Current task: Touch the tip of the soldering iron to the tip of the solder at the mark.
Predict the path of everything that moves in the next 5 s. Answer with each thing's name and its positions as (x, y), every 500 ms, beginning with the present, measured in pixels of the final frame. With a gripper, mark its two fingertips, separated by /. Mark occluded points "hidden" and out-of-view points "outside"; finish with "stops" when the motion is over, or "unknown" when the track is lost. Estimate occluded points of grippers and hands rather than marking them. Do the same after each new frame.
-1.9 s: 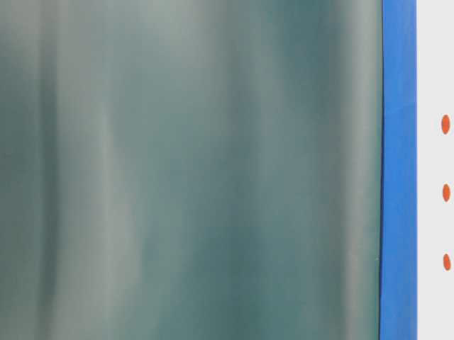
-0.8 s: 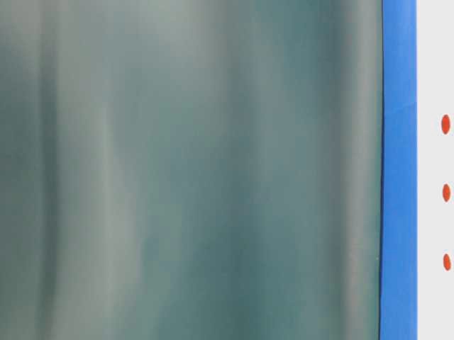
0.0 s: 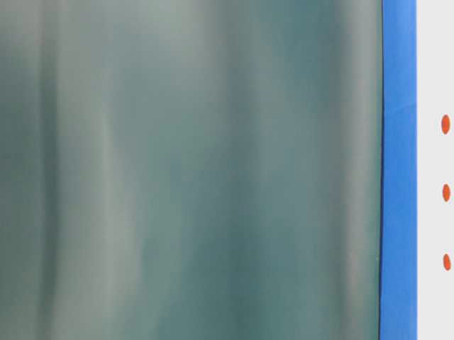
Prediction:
red-handled soldering iron: hidden hidden hidden hidden hidden hidden (366, 52) (360, 54) (360, 56) (361, 58) (369, 74)
yellow solder wire: hidden hidden hidden hidden hidden hidden (384, 293) (379, 293) (394, 297) (441, 300) (452, 301)
right gripper: outside outside outside outside outside outside (377, 16)/(379, 9) (372, 21)/(374, 13) (373, 24)/(376, 16) (374, 27)/(377, 19) (381, 46)/(384, 38)

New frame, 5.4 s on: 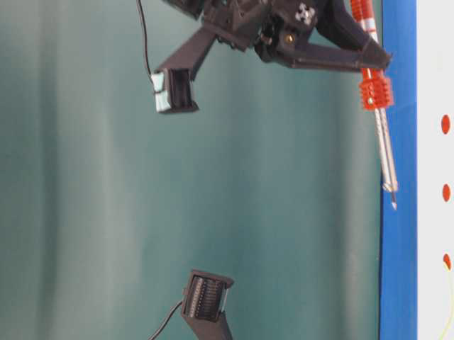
red-handled soldering iron: (375, 89) (393, 127) (405, 143) (410, 144) stops
right gripper: (388, 64)/(391, 56) (405, 106)/(407, 98) (418, 125)/(420, 117) (422, 126)/(425, 117) stops

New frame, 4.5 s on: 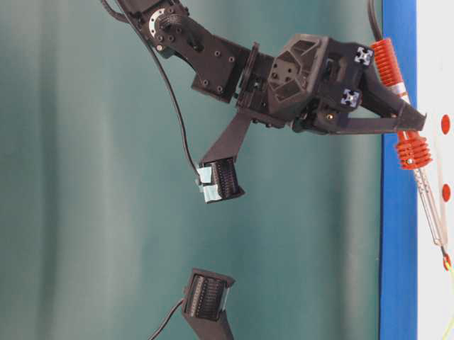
red-handled soldering iron: (410, 144) (410, 144) (410, 144) (397, 120) (364, 64) (362, 55) (372, 53) (385, 53) (398, 63) (415, 78) (415, 78)
yellow solder wire: (453, 302) (453, 302) (407, 313) (380, 320) (381, 320) (393, 298) (414, 276) (429, 270) (436, 271) stops
left gripper: outside outside outside outside outside (391, 314)/(394, 322) (410, 293)/(413, 301) (430, 279)/(432, 288) (437, 280)/(440, 289) stops
right gripper: (423, 126)/(426, 117) (423, 126)/(426, 117) (422, 126)/(425, 117) (408, 99)/(411, 90) (375, 33)/(377, 24) (372, 24)/(375, 15) (381, 22)/(384, 13) (395, 23)/(397, 14) (407, 34)/(410, 25) (426, 54)/(429, 45) (426, 55)/(429, 45)

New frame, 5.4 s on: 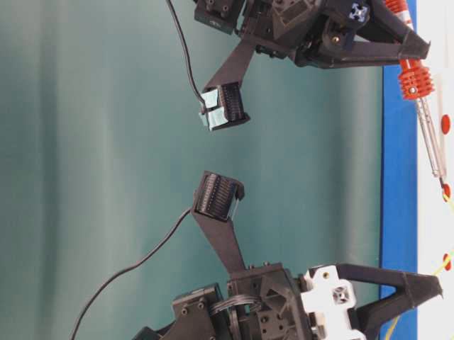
red-handled soldering iron: (415, 78) (415, 78) (415, 78) (415, 78) (415, 78) (415, 78) (415, 78) (415, 78) (401, 57) (387, 35) (372, 14)
yellow solder wire: (436, 271) (436, 271) (436, 271) (436, 271) (436, 271) (419, 275) (397, 279) (360, 292) (361, 275) (363, 259) (365, 242)
left gripper: (438, 280)/(441, 290) (438, 280)/(441, 290) (438, 280)/(441, 290) (438, 280)/(441, 290) (438, 280)/(441, 290) (416, 289)/(418, 298) (387, 300)/(390, 310) (341, 334)/(344, 339) (353, 303)/(356, 310) (366, 273)/(369, 281) (378, 242)/(381, 252)

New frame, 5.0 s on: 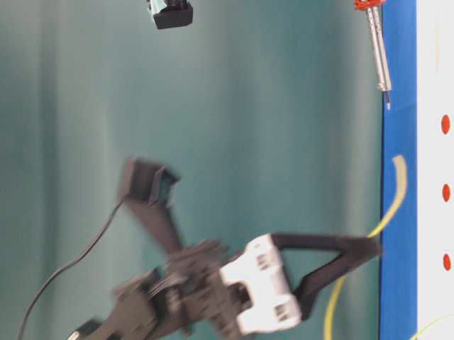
red-handled soldering iron: (372, 14) (388, 16) (403, 18) (415, 19) (420, 20) stops
yellow solder wire: (365, 242) (383, 234) (402, 226) (409, 219) (409, 218) (409, 219) (409, 219) (409, 219) (409, 219) (409, 219) (352, 241)
left gripper: (378, 242)/(381, 251) (403, 226)/(405, 236) (427, 211)/(430, 220) (434, 201)/(437, 210) (433, 200)/(436, 209) (433, 201)/(436, 210) (433, 201)/(436, 210) (433, 201)/(436, 210) (433, 201)/(436, 210) (433, 201)/(436, 210) (366, 236)/(369, 246)

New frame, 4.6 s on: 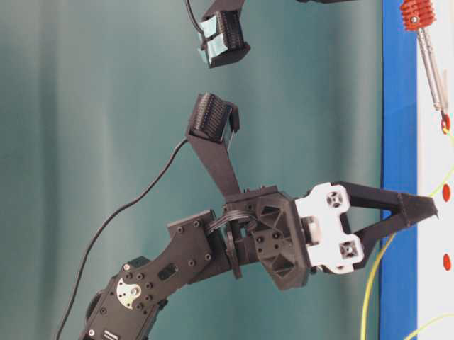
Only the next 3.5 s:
red-handled soldering iron: (420, 21) (420, 21) (399, 18) hidden hidden hidden hidden hidden
yellow solder wire: (409, 219) (340, 245) (333, 250) hidden hidden hidden hidden hidden
left gripper: (433, 201)/(436, 210) (353, 244)/(355, 253) (338, 256)/(343, 265) outside outside outside outside outside

